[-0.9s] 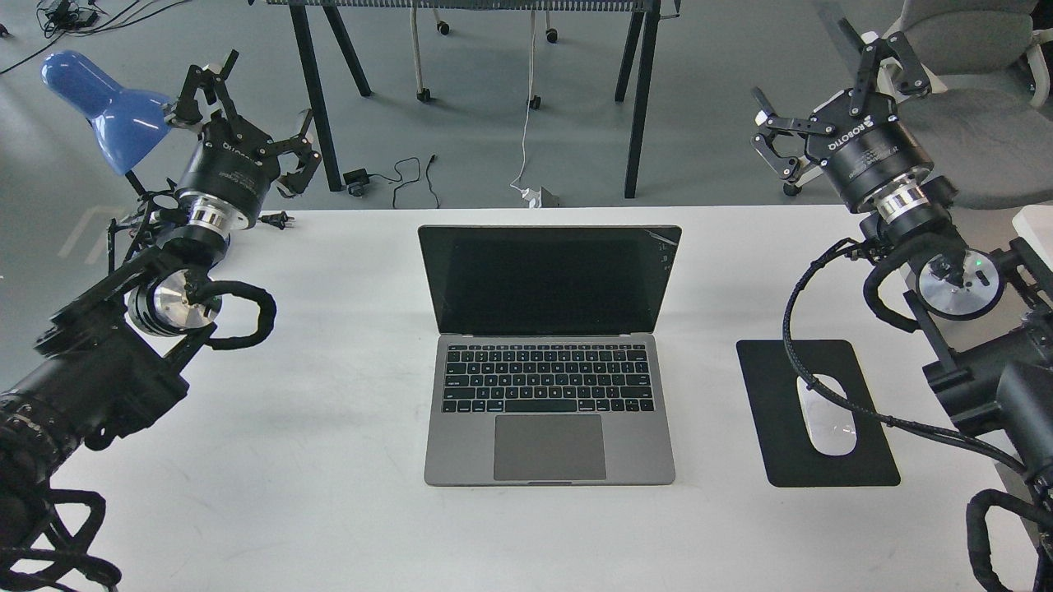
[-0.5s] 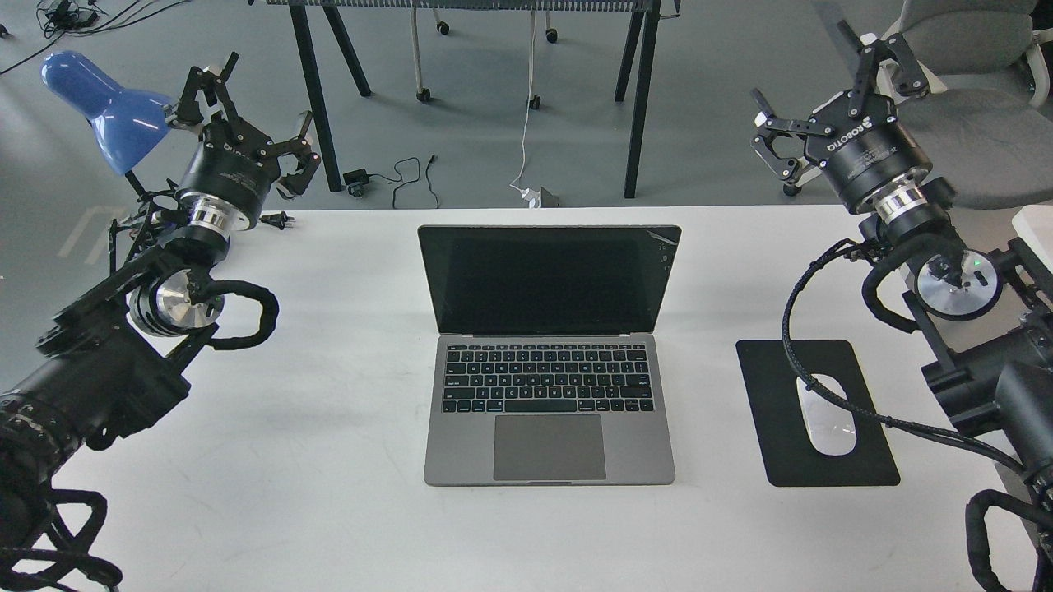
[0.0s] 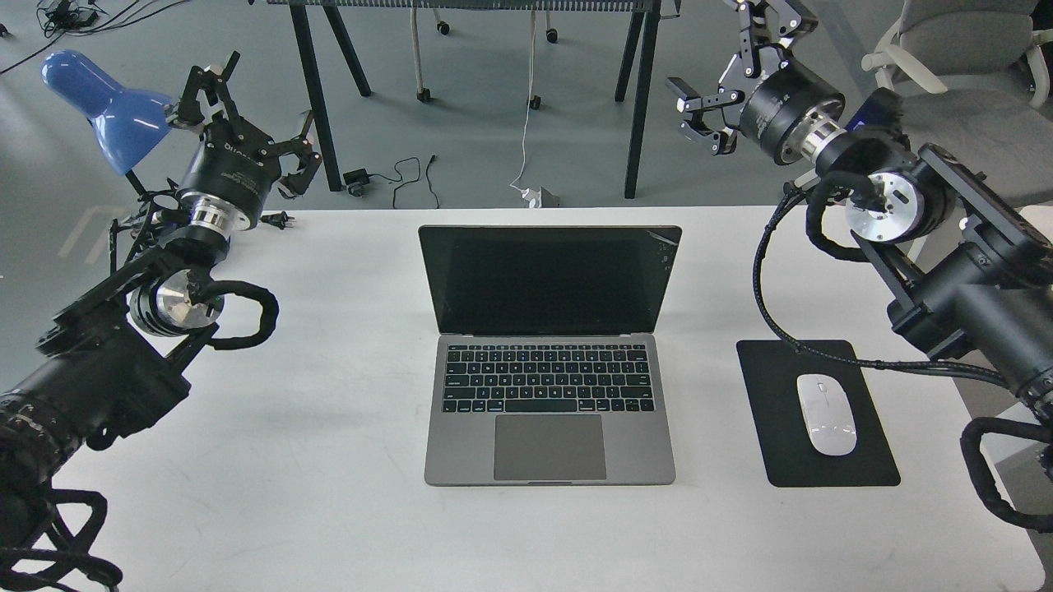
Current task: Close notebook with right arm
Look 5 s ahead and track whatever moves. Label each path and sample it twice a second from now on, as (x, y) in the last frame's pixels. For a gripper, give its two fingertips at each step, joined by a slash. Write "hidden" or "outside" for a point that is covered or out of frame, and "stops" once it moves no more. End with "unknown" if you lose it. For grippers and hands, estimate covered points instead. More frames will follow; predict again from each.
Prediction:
grey laptop: (550, 354) (550, 354) (550, 354) (550, 354) (550, 356) (550, 365) (550, 381) (550, 399) (550, 407) stops
robot's right gripper: outside/(665, 76) (639, 38)/(643, 112) (596, 78)/(620, 139) (580, 110)/(611, 164) (557, 137)/(591, 188) (526, 168)/(563, 217) (504, 208)/(543, 254) (491, 260)/(530, 306) (499, 332)/(537, 375) (526, 374)/(563, 418) (543, 388)/(579, 433)

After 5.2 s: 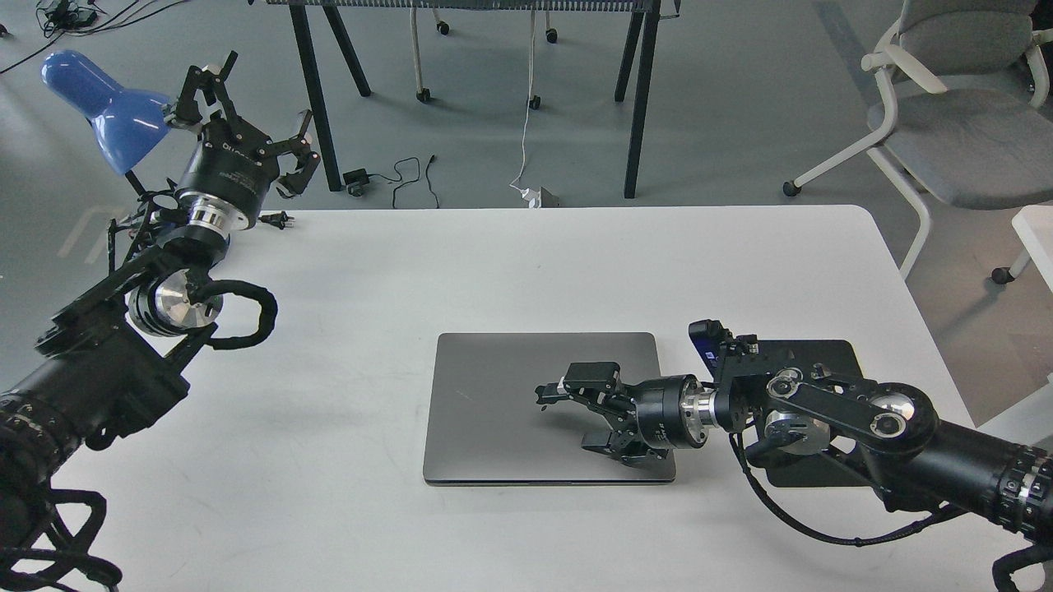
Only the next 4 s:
robot's right gripper: (545, 395)/(580, 440) (543, 390)/(578, 436) (623, 110)/(612, 181) outside/(678, 59) outside/(716, 56) (772, 33)/(697, 91) (780, 30)/(705, 90) (803, 31)/(727, 87) (789, 21)/(710, 79)

